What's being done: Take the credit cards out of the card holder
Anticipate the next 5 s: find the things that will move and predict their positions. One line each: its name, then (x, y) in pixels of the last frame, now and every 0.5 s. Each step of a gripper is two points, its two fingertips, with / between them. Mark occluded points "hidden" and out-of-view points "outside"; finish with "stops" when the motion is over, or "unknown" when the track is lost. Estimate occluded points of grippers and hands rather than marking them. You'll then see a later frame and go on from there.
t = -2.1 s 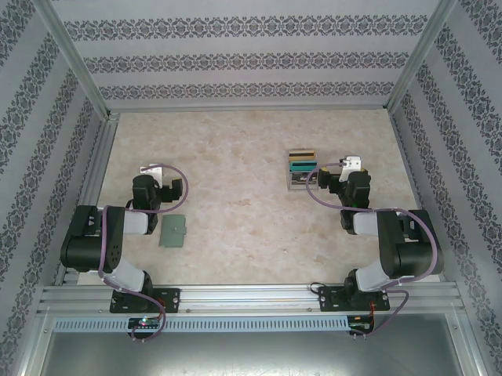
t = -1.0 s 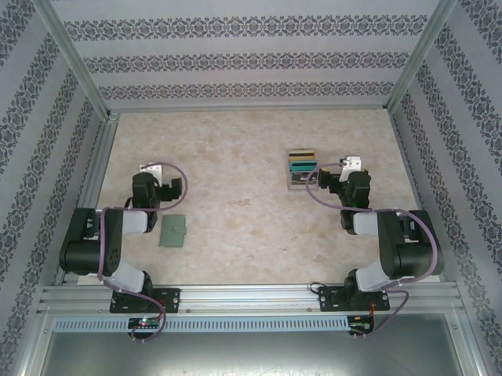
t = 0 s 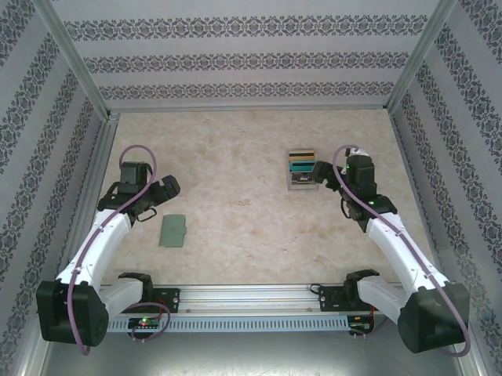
green card holder wallet: (173, 231) (177, 230) (196, 221) (203, 216) (215, 211) (227, 206) (234, 203) (233, 203) (233, 203) (230, 204) (224, 211)
robot's left gripper: (149, 199)/(173, 186) (164, 234)/(184, 221) (194, 230)/(217, 222) (189, 220)/(214, 210) (191, 216)/(215, 205) (221, 203)/(246, 195) (194, 196)/(220, 185) (158, 218)/(183, 202) (155, 222)/(180, 206) (162, 221)/(187, 206) (201, 216)/(213, 209)
robot's right gripper: (321, 163)/(348, 171) (299, 171)/(327, 174) (298, 175)/(327, 178) (296, 179)/(324, 180) (296, 180)/(325, 180) (295, 181)/(325, 181) (261, 186)/(282, 180) (229, 196)/(239, 189) (229, 200)/(238, 193) (232, 195)/(232, 195) (228, 204)/(229, 204)

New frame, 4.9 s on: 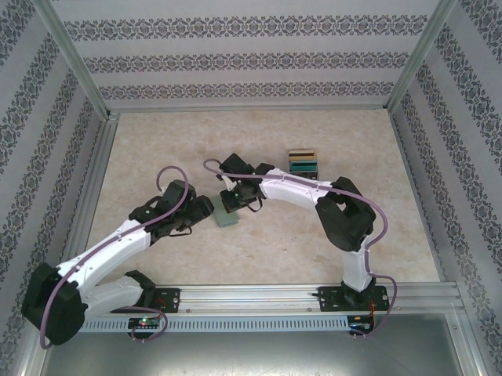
robot's left gripper: (193, 217)/(209, 207) (224, 211)/(224, 211) (227, 215)/(227, 215) (231, 213)/(231, 212) (201, 206)/(207, 200) (185, 217)/(195, 208) (186, 221)/(195, 212) (202, 211)/(205, 208) (215, 209)/(215, 209) (219, 210)/(219, 210) (199, 208)/(213, 194)
robot's right gripper: (226, 202)/(227, 202) (227, 205)/(228, 205) (229, 207)/(229, 207) (235, 197)/(235, 197) (224, 202)/(233, 200) (216, 207)/(227, 202) (221, 208)/(228, 204) (223, 206)/(223, 206) (221, 208)/(221, 207) (235, 206)/(236, 206) (235, 200)/(235, 200)

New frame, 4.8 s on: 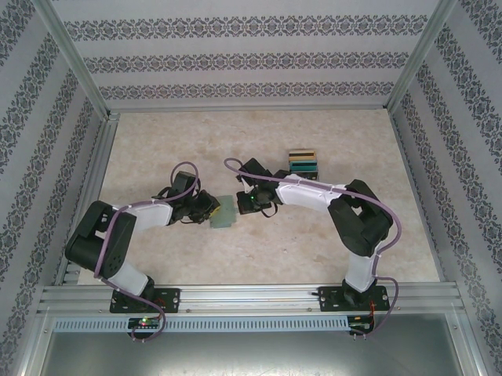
green card holder wallet: (223, 211) (223, 213) (225, 215) (228, 218) stops
robot's left gripper: (218, 209)/(220, 206) (185, 205)/(200, 191) (186, 215)/(202, 200) (190, 216)/(206, 204) (207, 213)/(212, 211) (210, 218)/(215, 216) (215, 219)/(218, 217) (213, 217)/(217, 216) (214, 219)/(220, 216) (216, 217)/(223, 214) (223, 216)/(231, 212)
robot's right gripper: (241, 205)/(242, 205) (222, 193)/(223, 193) (240, 200)/(241, 200) (259, 208)/(271, 207) (245, 214)/(247, 214) (248, 218)/(249, 217) (249, 213)/(251, 213) (243, 207)/(246, 207) (243, 208)/(247, 208) (248, 215)/(252, 214) (248, 215)/(252, 215)

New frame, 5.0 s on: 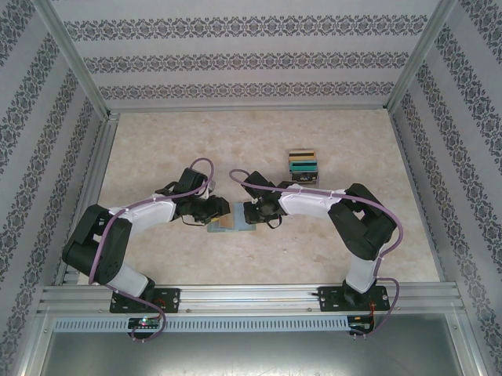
green card holder wallet: (231, 217) (235, 217) (235, 217) (235, 217) (233, 217) (231, 218) (230, 218) (227, 218) (223, 219) stops
orange credit card: (226, 215) (233, 213) (243, 215) (243, 216) (242, 216) (240, 216) (236, 216) (230, 216) stops
robot's left gripper: (223, 216)/(231, 212) (234, 215)/(241, 211) (239, 212)/(248, 207) (231, 212)/(236, 209) (230, 217)/(235, 214) (231, 218)/(235, 215) (231, 215)/(231, 215) (220, 215)/(220, 215) (215, 220)/(220, 217) stops
robot's right gripper: (248, 215)/(252, 215) (252, 214)/(257, 214) (257, 205)/(262, 205) (252, 209)/(254, 209) (251, 215)/(251, 215) (246, 216)/(247, 216) (246, 216)/(247, 216) (246, 216)/(247, 216) (243, 214)/(245, 214) (231, 212)/(233, 212) (233, 216)/(235, 216)

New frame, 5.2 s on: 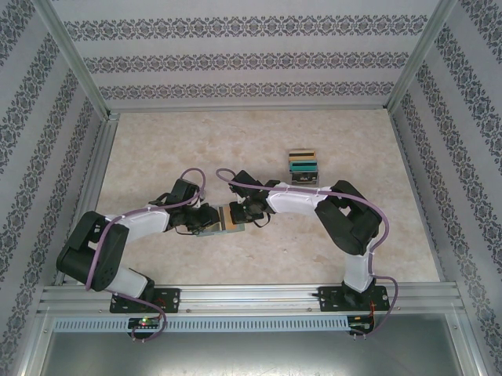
orange credit card: (227, 218) (227, 218) (226, 218) (224, 218) (220, 218) (209, 219) (219, 204) (227, 193) (231, 189) (245, 181) (276, 167)
robot's left gripper: (217, 222)/(220, 220) (217, 220)/(220, 218) (218, 221)/(221, 220) (218, 221)/(219, 220) (213, 220)/(214, 219) (204, 220)/(205, 220) (206, 210)/(206, 210) (223, 194)/(223, 194) (224, 190)/(224, 190) (218, 192)/(230, 180) (210, 189)/(224, 178)
robot's right gripper: (233, 216)/(235, 216) (233, 216)/(235, 216) (231, 217)/(232, 217) (231, 217)/(232, 217) (231, 217)/(232, 217) (230, 217)/(232, 216) (229, 195)/(236, 195) (233, 188)/(238, 190) (236, 183)/(236, 183) (247, 177)/(247, 177) (281, 164)/(281, 164)

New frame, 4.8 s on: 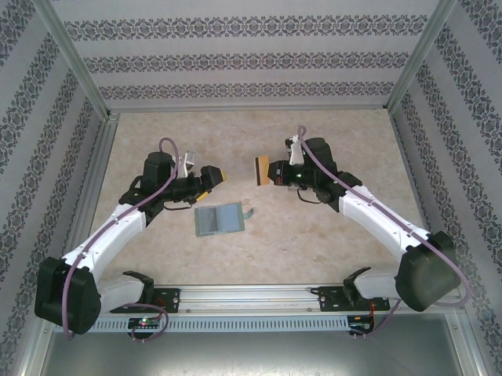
orange credit card: (264, 170) (293, 162) hidden hidden hidden hidden hidden hidden hidden (303, 154) (303, 154)
robot's left gripper: (212, 189)/(225, 177) (206, 190)/(222, 182) (204, 191)/(220, 184) (202, 193)/(219, 186) (202, 194)/(218, 186) stops
robot's right gripper: (267, 166)/(268, 166) (293, 158)/(294, 157) (300, 153)/(301, 153) (303, 156)/(303, 156) (305, 154)/(305, 154) (304, 154)/(304, 152) (304, 152)/(305, 146) (304, 153)/(306, 144) (303, 155)/(305, 145) (303, 151)/(306, 141) (303, 147)/(307, 137)

